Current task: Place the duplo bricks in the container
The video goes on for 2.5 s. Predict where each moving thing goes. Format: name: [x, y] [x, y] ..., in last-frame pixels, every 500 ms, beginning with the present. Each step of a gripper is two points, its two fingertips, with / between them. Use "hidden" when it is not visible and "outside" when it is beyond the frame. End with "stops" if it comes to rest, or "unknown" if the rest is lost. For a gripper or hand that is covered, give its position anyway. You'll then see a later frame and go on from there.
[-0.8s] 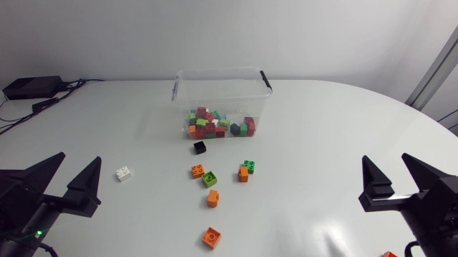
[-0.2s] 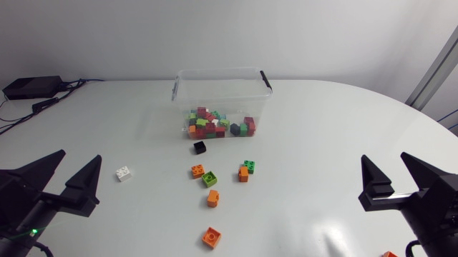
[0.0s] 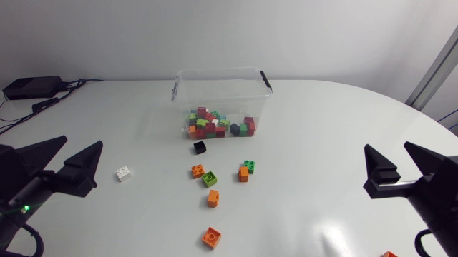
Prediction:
robot's left gripper: [70, 141]/[107, 148] [103, 143]/[130, 151] [114, 157]/[130, 172] [122, 167]/[132, 180] [120, 171]/[125, 180] [126, 156]/[130, 164]
robot's right gripper: [358, 150]/[399, 148] [353, 142]/[391, 141] [354, 155]/[391, 150] [360, 182]/[395, 172] [373, 211]/[407, 200] [380, 225]/[415, 217]

